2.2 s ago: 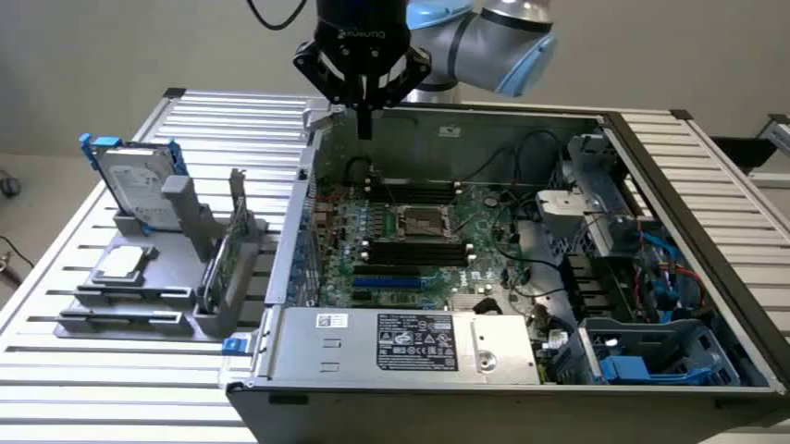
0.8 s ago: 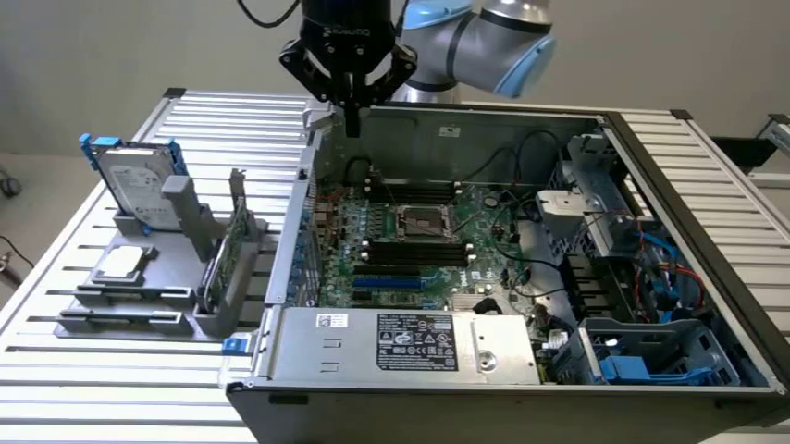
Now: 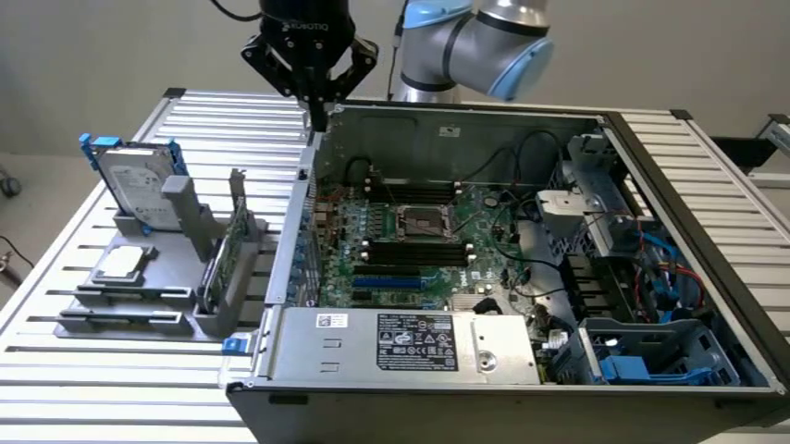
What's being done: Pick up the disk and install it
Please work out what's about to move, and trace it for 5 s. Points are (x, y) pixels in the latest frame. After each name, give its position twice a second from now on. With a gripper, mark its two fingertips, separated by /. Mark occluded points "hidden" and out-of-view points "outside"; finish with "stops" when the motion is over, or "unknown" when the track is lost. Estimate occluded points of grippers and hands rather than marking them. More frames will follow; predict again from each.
gripper: (321, 132)/(321, 132) (301, 130)/(301, 130) (281, 129)/(280, 129) (261, 127)/(260, 127) (240, 126)/(240, 126) (220, 124)/(220, 124) (201, 122)/(200, 122) (182, 118)/(181, 118) (165, 114)/(164, 114) (148, 111)/(148, 110) (131, 110)/(131, 110)

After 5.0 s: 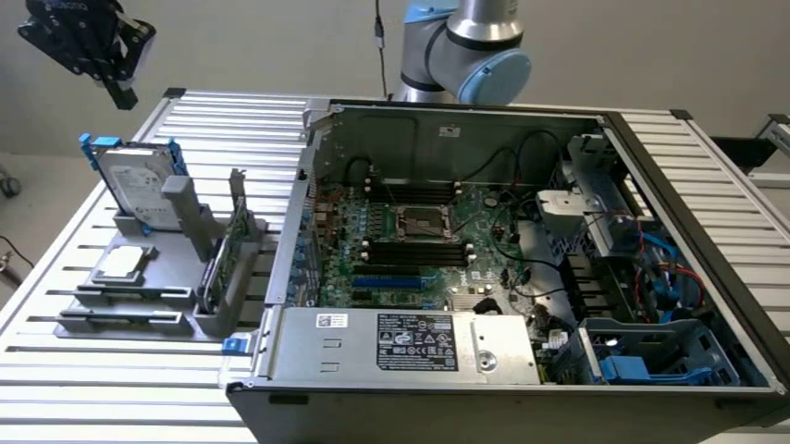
gripper: (131, 110)/(131, 110) (115, 109)/(114, 109) (100, 109)/(100, 109) (97, 108)/(97, 108) (97, 108)/(97, 108) (97, 108)/(97, 108) (97, 108)/(97, 108) (98, 112)/(97, 112) stops

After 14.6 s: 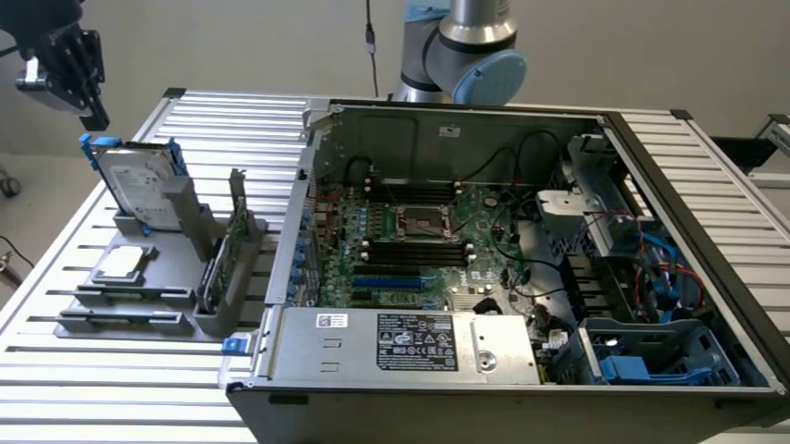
gripper: (103, 129)/(101, 133) (107, 124)/(98, 139) (110, 122)/(97, 143) (113, 126)/(99, 150) (116, 131)/(102, 156) (120, 137)/(106, 162) (122, 143)/(108, 167) (124, 148)/(110, 172) stops

